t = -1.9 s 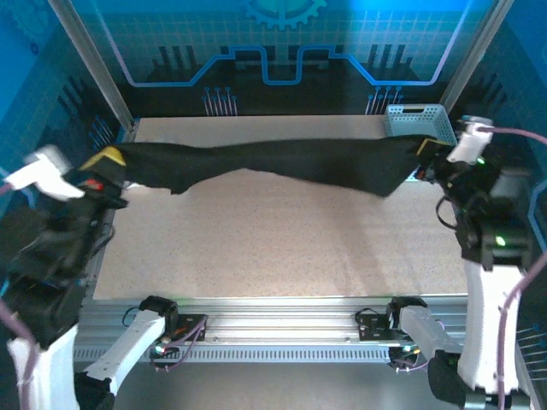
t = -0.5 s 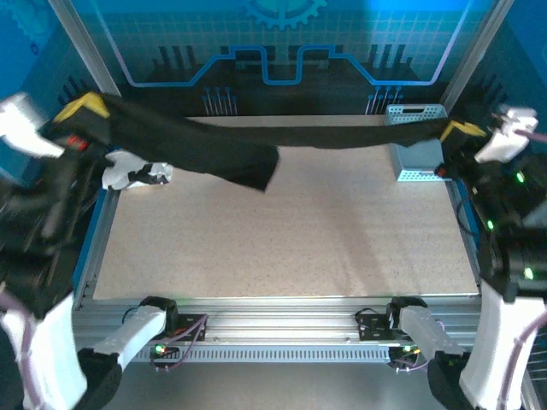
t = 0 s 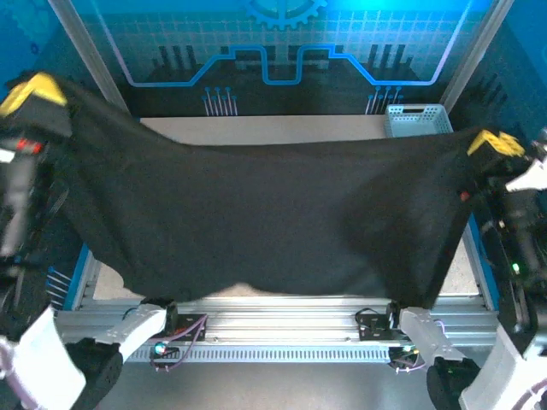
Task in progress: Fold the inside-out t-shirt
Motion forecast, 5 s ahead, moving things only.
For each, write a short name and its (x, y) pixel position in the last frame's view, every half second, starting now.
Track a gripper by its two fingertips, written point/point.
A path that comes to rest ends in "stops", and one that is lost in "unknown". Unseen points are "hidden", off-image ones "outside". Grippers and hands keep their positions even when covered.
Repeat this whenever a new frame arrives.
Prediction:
black t-shirt: (261, 209) (282, 214) (275, 190) (275, 190) (275, 190) (275, 190) (275, 190) (276, 184) (278, 179) (279, 173) (279, 168)
robot's left gripper: (45, 73)/(45, 73) (191, 79)/(192, 78) (213, 119)/(228, 114) (199, 150)/(213, 135) (212, 215)/(229, 204) (209, 245)/(227, 235) (199, 287)/(218, 277) (204, 295)/(209, 294) (207, 267)/(207, 267) (201, 201)/(201, 201) (198, 176)/(198, 176)
robot's right gripper: (486, 130)/(486, 130) (397, 115)/(397, 115) (349, 127)/(362, 128) (366, 178)/(384, 180) (389, 234)/(404, 242) (390, 230)/(391, 230) (389, 221)/(389, 221) (387, 222)/(387, 222) (389, 225)/(389, 225) (391, 199)/(391, 199) (388, 186)/(388, 186)

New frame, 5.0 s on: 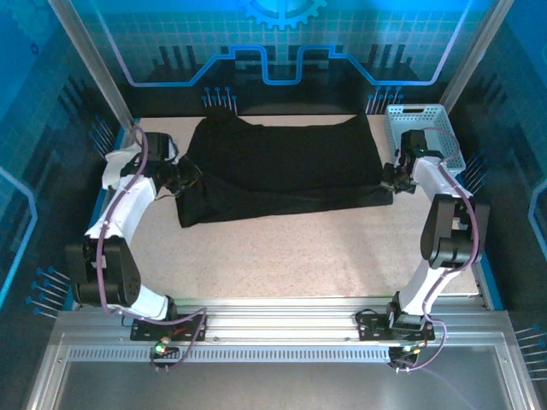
black t-shirt: (279, 168) (278, 167) (277, 165) (279, 172) (282, 184) (284, 189) stops
robot's left gripper: (198, 176)/(198, 175) (199, 166)/(199, 166) (191, 166)/(200, 156) (202, 197)/(213, 186) (202, 224)/(214, 212) (199, 229)/(210, 217) stops
robot's right gripper: (388, 186)/(388, 186) (382, 176)/(382, 176) (373, 161)/(382, 163) (362, 187)/(370, 188) (373, 214)/(379, 214) (326, 211)/(343, 201) (336, 215)/(351, 204) (344, 190)/(357, 182) (357, 205)/(375, 194) (363, 212)/(382, 203) (374, 181)/(390, 175)

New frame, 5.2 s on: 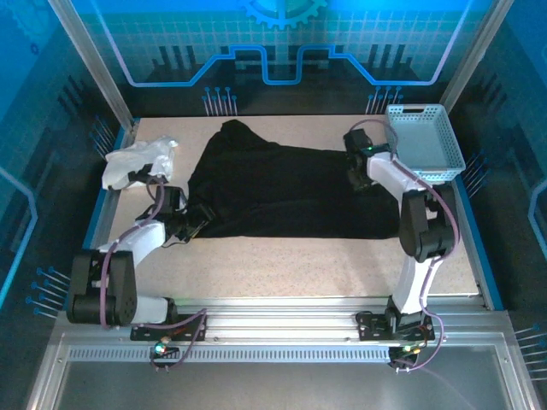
robot's left gripper: (198, 228)/(210, 217) (207, 211)/(219, 201) (218, 206)/(225, 200) (235, 168)/(240, 162) (218, 181)/(228, 170) (205, 209)/(215, 197) (205, 210)/(215, 199) (208, 191)/(218, 180) (210, 193)/(218, 185) (215, 181)/(215, 181) (206, 167)/(212, 159)
robot's right gripper: (360, 184)/(377, 177) (270, 208)/(283, 197) (280, 208)/(294, 198) (290, 200)/(305, 191) (278, 200)/(294, 190) (240, 194)/(256, 184) (271, 178)/(280, 175) (270, 193)/(281, 188) (274, 195)/(286, 191) (277, 196)/(288, 191) (281, 196)/(294, 190)

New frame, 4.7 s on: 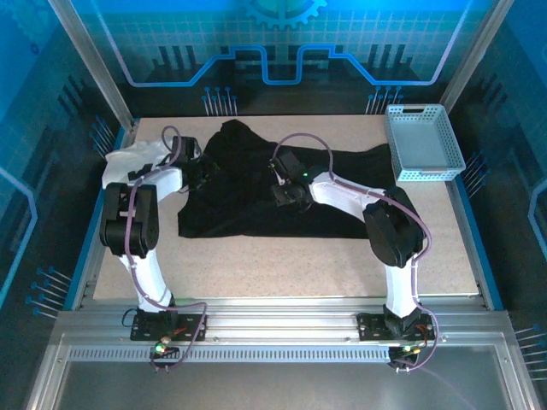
black t-shirt: (284, 189) (284, 189) (284, 189) (284, 196) (284, 212) stops
robot's left gripper: (215, 171)/(215, 171) (204, 169)/(211, 159) (205, 199)/(215, 187) (205, 231)/(215, 220) (191, 222)/(202, 209) (197, 201)/(208, 188) stops
robot's right gripper: (278, 195)/(289, 190) (288, 198)/(301, 193) (345, 201)/(361, 201) (357, 230)/(367, 231) (362, 202)/(380, 207) (371, 173)/(387, 178) (367, 169)/(381, 173) (369, 166)/(373, 168) (376, 166)/(388, 168) (375, 166)/(388, 167) (380, 166)/(380, 166)

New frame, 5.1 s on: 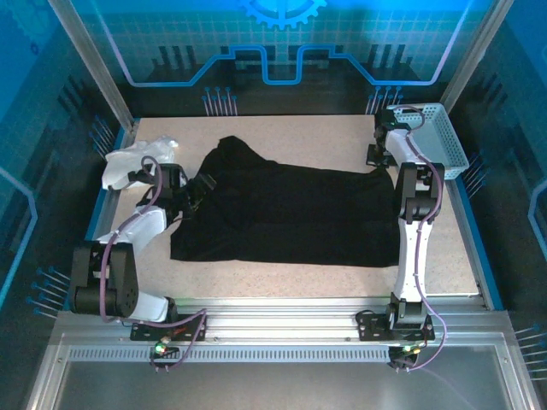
robot's left gripper: (201, 197)/(212, 184) (201, 194)/(212, 181) (212, 159)/(223, 150) (220, 153)/(228, 148) (225, 151)/(226, 151) (220, 142)/(226, 138) (220, 134)/(229, 128) (223, 146)/(230, 141) (228, 142)/(228, 142) (226, 135)/(226, 134) (222, 135)/(227, 131)
robot's right gripper: (380, 166)/(380, 166) (385, 156)/(385, 156) (384, 159)/(384, 159) (382, 158)/(382, 158) (381, 158)/(381, 158) (380, 160)/(380, 160) stops

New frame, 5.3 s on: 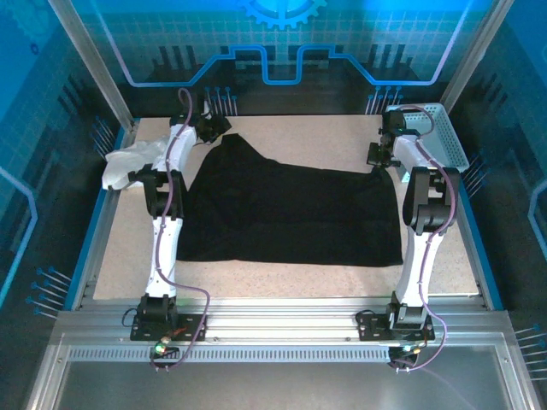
robot's left gripper: (221, 134)/(228, 129) (223, 136)/(231, 132) (228, 134)/(241, 134) (225, 137)/(238, 140) (230, 139)/(235, 141) (232, 136)/(232, 136) (225, 115)/(228, 116) (222, 137)/(235, 142) (225, 140)/(231, 143) (225, 137)/(227, 138) (224, 133)/(225, 133)

